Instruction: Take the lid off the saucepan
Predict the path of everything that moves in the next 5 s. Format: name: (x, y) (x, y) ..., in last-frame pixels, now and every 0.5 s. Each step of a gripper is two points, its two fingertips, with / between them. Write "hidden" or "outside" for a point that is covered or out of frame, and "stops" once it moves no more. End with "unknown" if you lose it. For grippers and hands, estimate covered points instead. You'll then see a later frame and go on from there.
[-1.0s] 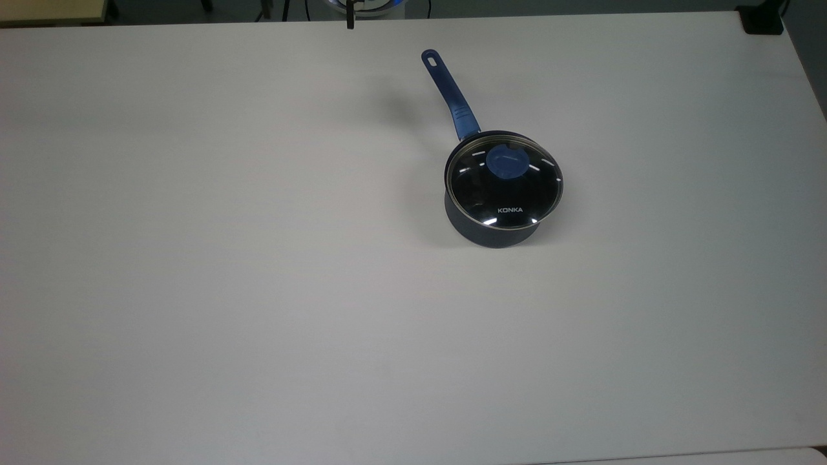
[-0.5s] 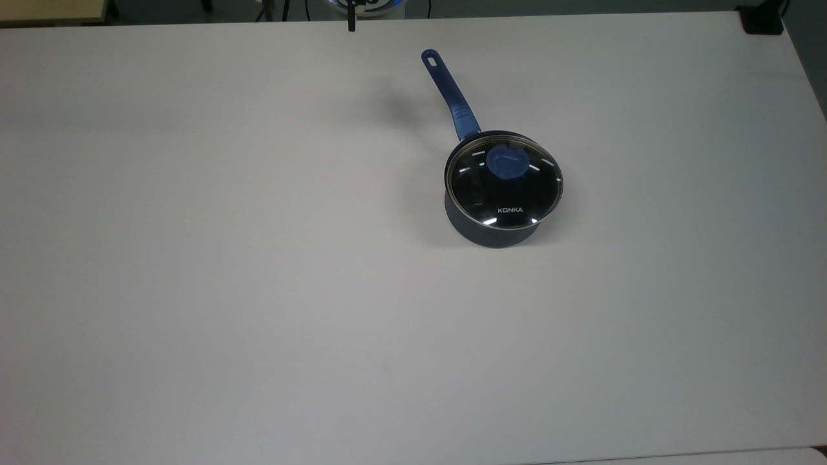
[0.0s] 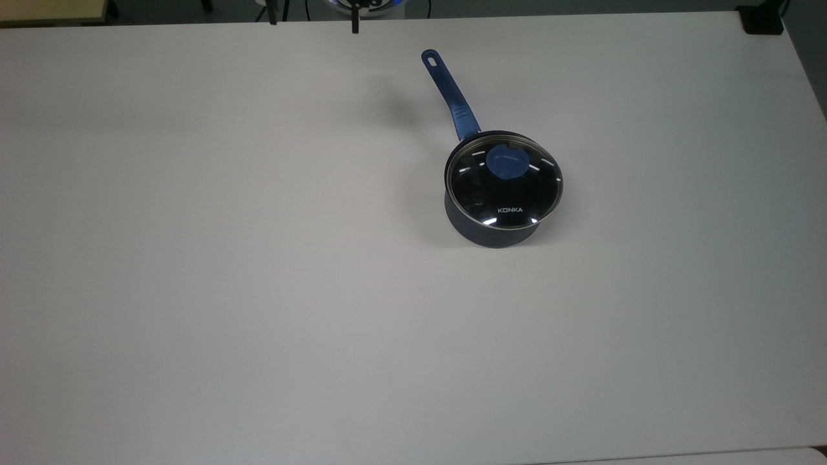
glass lid with blue knob: (504, 180) (504, 180) (504, 180) (504, 180) (508, 181) (500, 174) (416, 140) (302, 123) (289, 145) (282, 150) (282, 150)
gripper: (279, 22)/(352, 29) (369, 61)/(439, 67) (458, 130)/(521, 144) (479, 164)/(537, 181) (492, 168)/(543, 182) (494, 169)/(535, 179) (384, 118)/(426, 118) (278, 122)/(317, 121) (269, 146)/(306, 145) (246, 138)/(302, 144) (263, 51)/(330, 67)

